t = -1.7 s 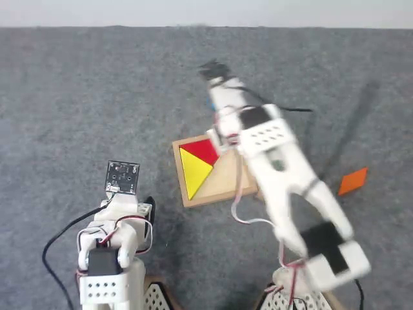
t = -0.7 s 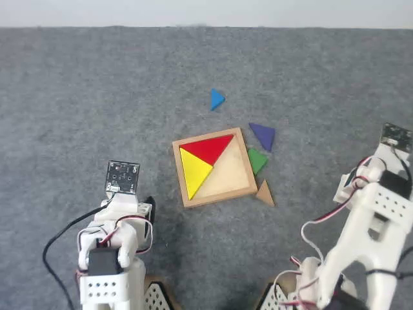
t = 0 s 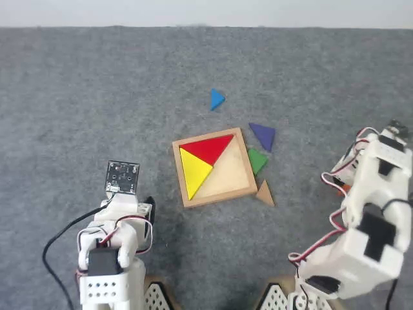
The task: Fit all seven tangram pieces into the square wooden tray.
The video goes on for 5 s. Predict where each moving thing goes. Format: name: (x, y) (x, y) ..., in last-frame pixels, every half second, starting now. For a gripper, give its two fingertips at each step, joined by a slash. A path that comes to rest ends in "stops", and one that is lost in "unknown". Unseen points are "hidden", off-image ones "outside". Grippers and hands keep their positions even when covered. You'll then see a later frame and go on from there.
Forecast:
orange parallelogram: (353, 181) (353, 181) (353, 181) (354, 182) (341, 175) (296, 160) (240, 166) (238, 165) (239, 161) stops
right gripper: (347, 178)/(365, 188) (347, 177)/(364, 187) (347, 176)/(363, 187) (348, 176)/(362, 187) (334, 170)/(347, 179) (290, 157)/(303, 160) (234, 169)/(246, 161) (232, 168)/(244, 161) (233, 160)/(246, 161) (233, 157)/(247, 161) (231, 160)/(245, 163)

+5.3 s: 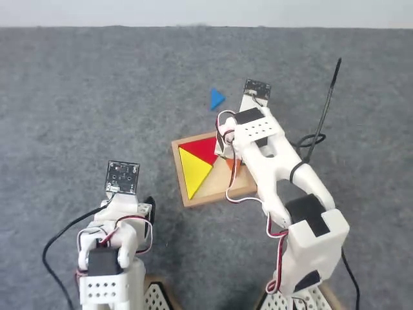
orange parallelogram: (236, 164) (234, 165) (235, 171) (225, 178) (216, 185) (210, 185) stops
right gripper: (228, 162)/(243, 165) (227, 163)/(242, 165) (228, 174)/(241, 167) (222, 182)/(228, 172) (215, 191)/(215, 178) (212, 191)/(209, 178) (213, 193)/(209, 180) (214, 195)/(209, 179) (239, 170)/(244, 160) (262, 176)/(272, 168) (273, 192)/(285, 185)

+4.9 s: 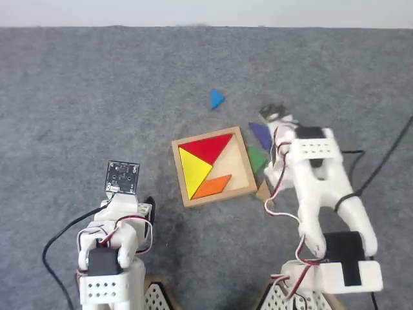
small brown triangle: (265, 194) (265, 194) hidden hidden hidden (283, 180) (284, 181) (284, 181) (283, 181) (283, 179) (267, 181)
right gripper: (279, 188)/(291, 181) (260, 198)/(275, 192) (261, 196)/(276, 193) (267, 194)/(280, 193) (281, 189)/(292, 189) (280, 180)/(292, 180) (275, 177)/(288, 178) (275, 177)/(288, 179) (275, 177)/(288, 178) (276, 175)/(288, 177) (260, 169)/(272, 170)

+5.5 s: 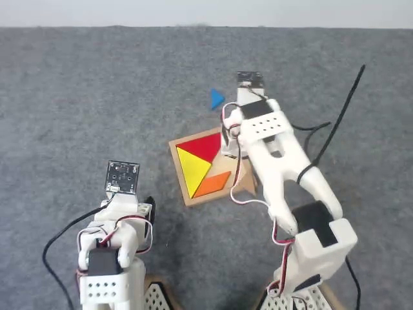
orange parallelogram: (212, 184) (212, 184) (212, 184) (212, 184) (211, 185) (209, 186) (206, 188) stops
small brown triangle: (248, 183) (252, 197) (256, 204) hidden (256, 204) hidden hidden hidden hidden hidden hidden
right gripper: (239, 161)/(250, 161) (267, 171)/(279, 171) (267, 199)/(278, 194) (258, 213)/(264, 199) (262, 213)/(263, 196) (261, 212)/(264, 196) (260, 211)/(264, 195) (262, 211)/(268, 196) (266, 212)/(275, 200) (267, 213)/(277, 201) (267, 212)/(279, 202)

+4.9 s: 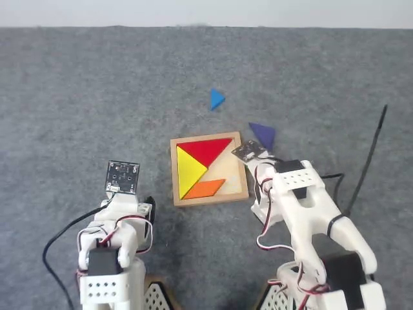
small brown triangle: hidden (273, 207) (271, 207) (271, 207) hidden (272, 209) (269, 207) (259, 198) (246, 185) (233, 172) (216, 166)
right gripper: (267, 214)/(278, 201) (265, 208)/(281, 203) (259, 212)/(272, 201) (259, 210)/(274, 201) (259, 211)/(275, 204) (262, 209)/(278, 205) (260, 205)/(275, 205) (252, 195)/(265, 196) (240, 182)/(252, 183) (228, 168)/(239, 171) (211, 162)/(222, 166)

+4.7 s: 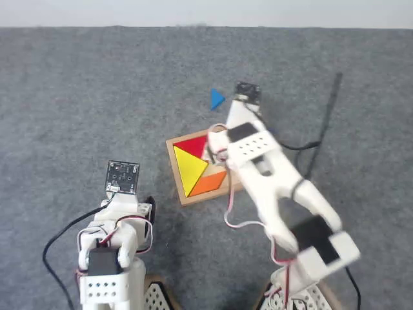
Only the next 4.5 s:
small brown triangle: (221, 165) (213, 167) (212, 167) (212, 168) (211, 169) stops
right gripper: (216, 162)/(227, 165) (207, 163)/(218, 167) (204, 163)/(216, 168) (210, 164)/(220, 163) (215, 168)/(224, 162) (221, 174)/(229, 168) (226, 180)/(233, 174) (224, 180)/(231, 174) (219, 177)/(227, 172) (217, 176)/(224, 170)

